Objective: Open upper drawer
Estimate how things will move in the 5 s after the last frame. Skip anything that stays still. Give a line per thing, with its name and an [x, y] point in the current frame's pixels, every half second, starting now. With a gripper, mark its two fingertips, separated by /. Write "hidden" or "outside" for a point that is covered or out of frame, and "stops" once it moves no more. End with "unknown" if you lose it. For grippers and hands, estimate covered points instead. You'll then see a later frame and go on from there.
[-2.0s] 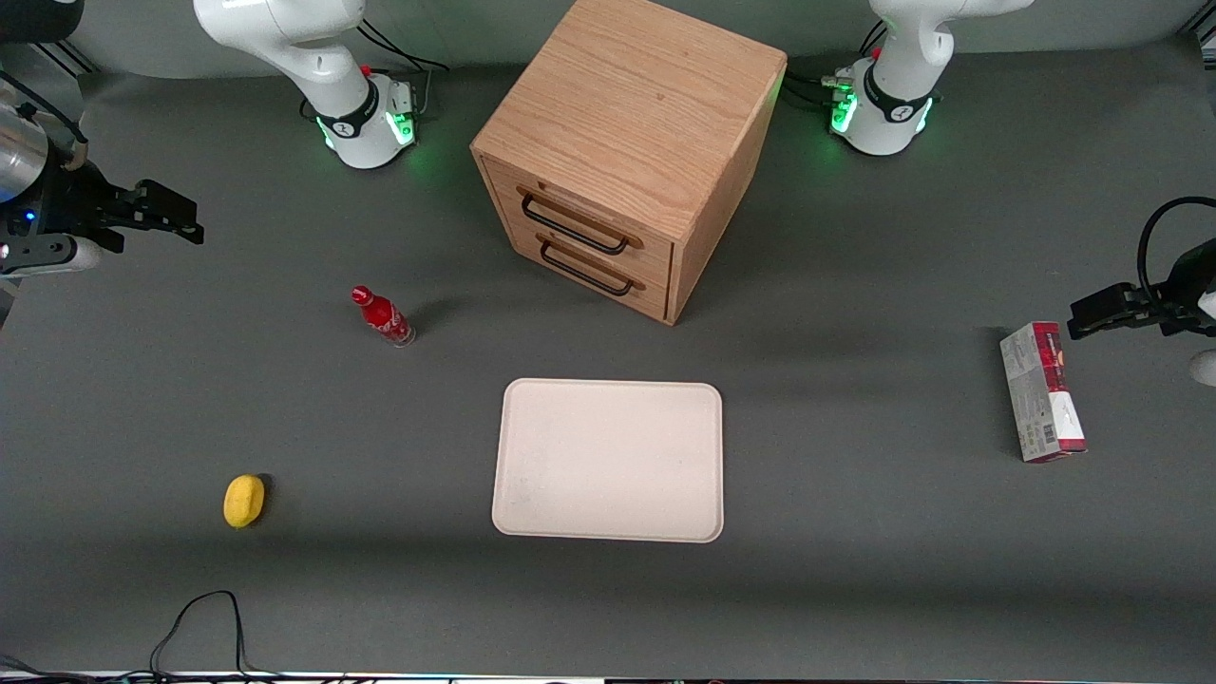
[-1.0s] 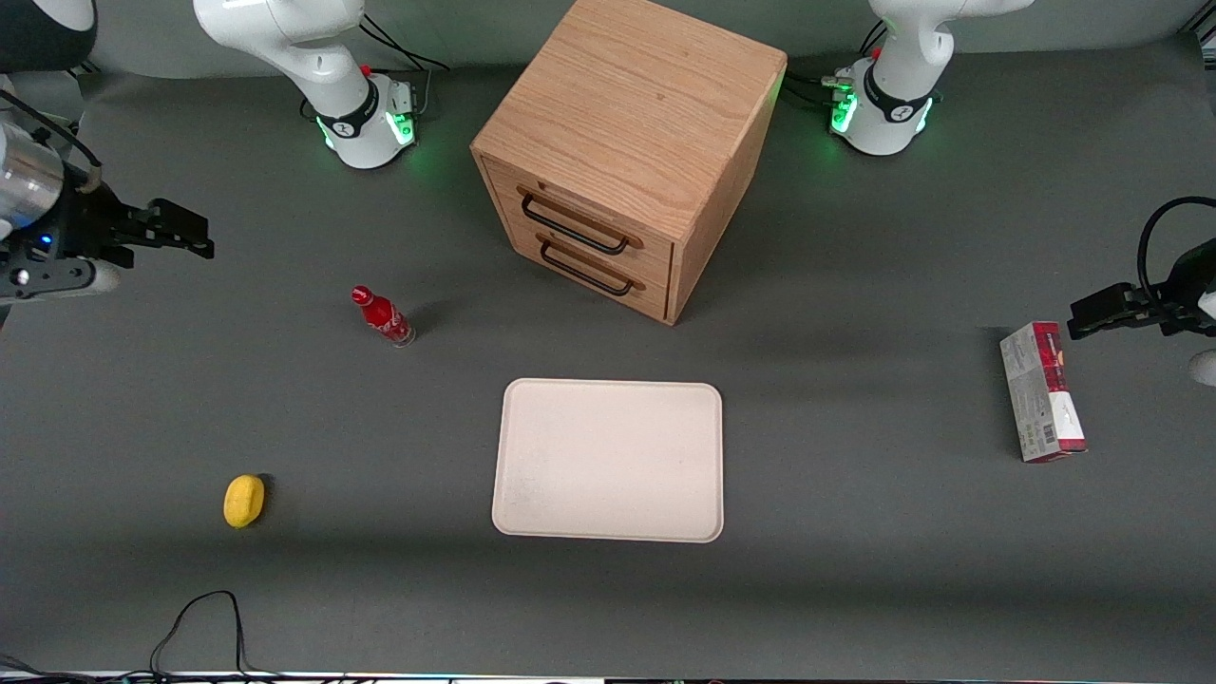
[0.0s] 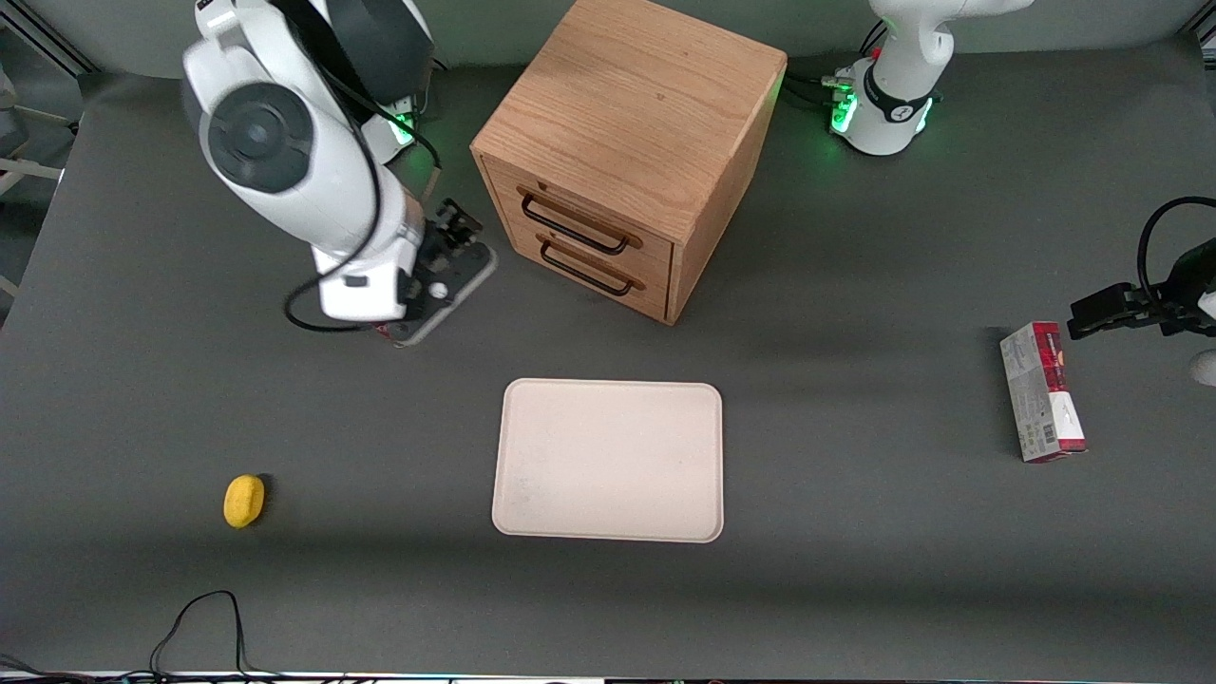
wooden upper drawer with black handle: [617, 152] [617, 152] [617, 152] [617, 152] [617, 152] [617, 152] [610, 163] [595, 190] [583, 211] [568, 236] [557, 254]
gripper: [413, 302]/[466, 253] [502, 316]/[535, 257] [529, 294]/[552, 236] [542, 280]/[563, 223] [550, 284]/[571, 228] [553, 286]/[574, 232] [544, 302]/[568, 249] [521, 328]/[548, 276] [509, 346]/[536, 293] [490, 376]/[522, 323] [478, 395]/[511, 344]

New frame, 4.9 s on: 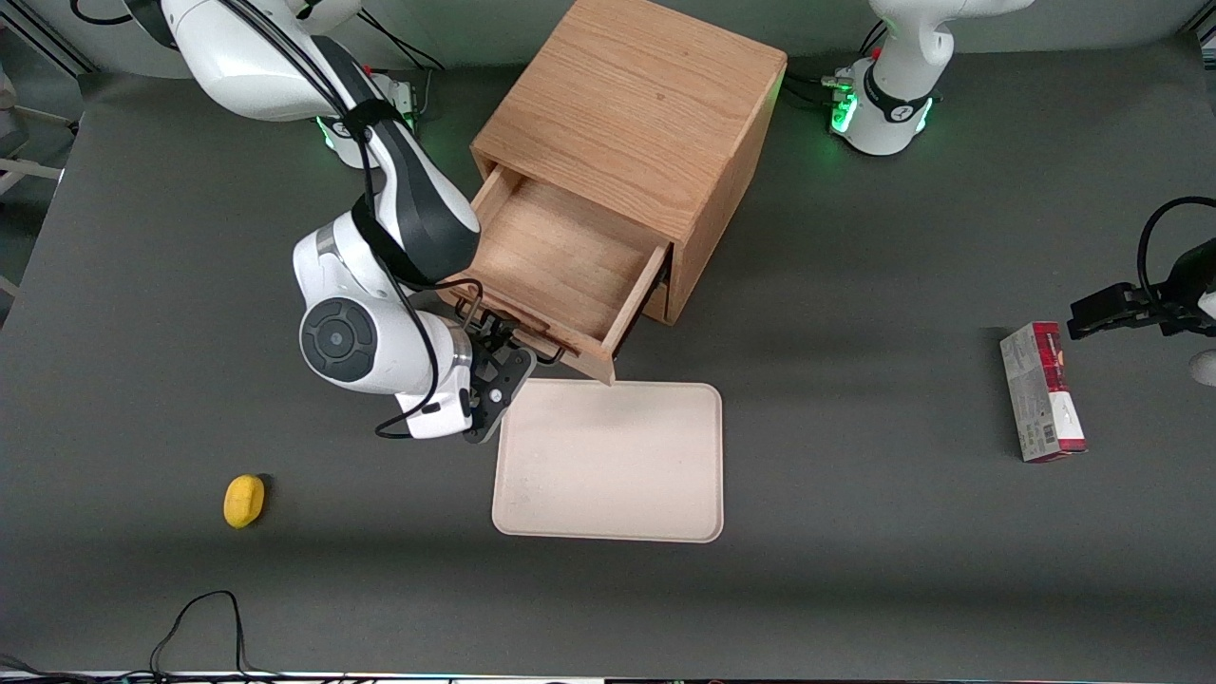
wooden upper drawer with black handle: [559, 251] [547, 270] [540, 283] stops
gripper: [479, 393]/[512, 341] [465, 412]/[500, 362] [455, 428]/[492, 378] [451, 435]/[488, 385] [449, 437]/[487, 388] [445, 436]/[482, 386] [435, 431]/[473, 381] [386, 424]/[427, 373] [265, 386]/[322, 344] [172, 329]/[242, 305] [146, 314]/[217, 293]

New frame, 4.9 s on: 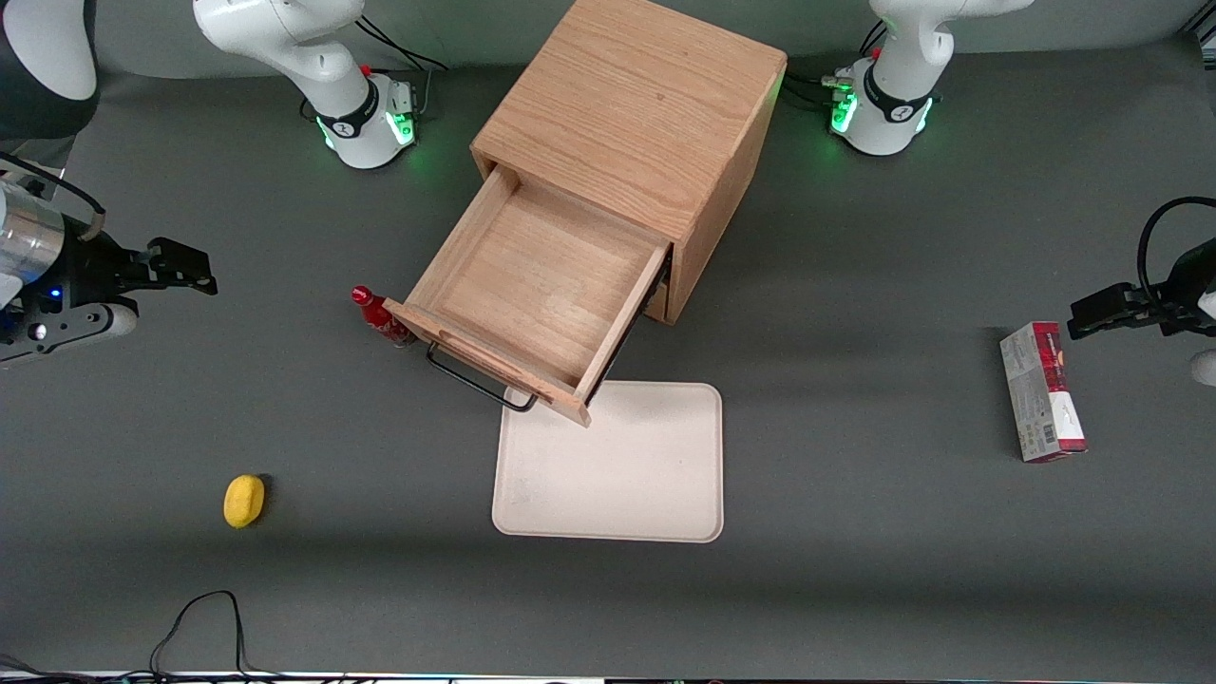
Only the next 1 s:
gripper: [140, 310]/[212, 289] [165, 288]/[233, 274] [159, 269]/[229, 256]

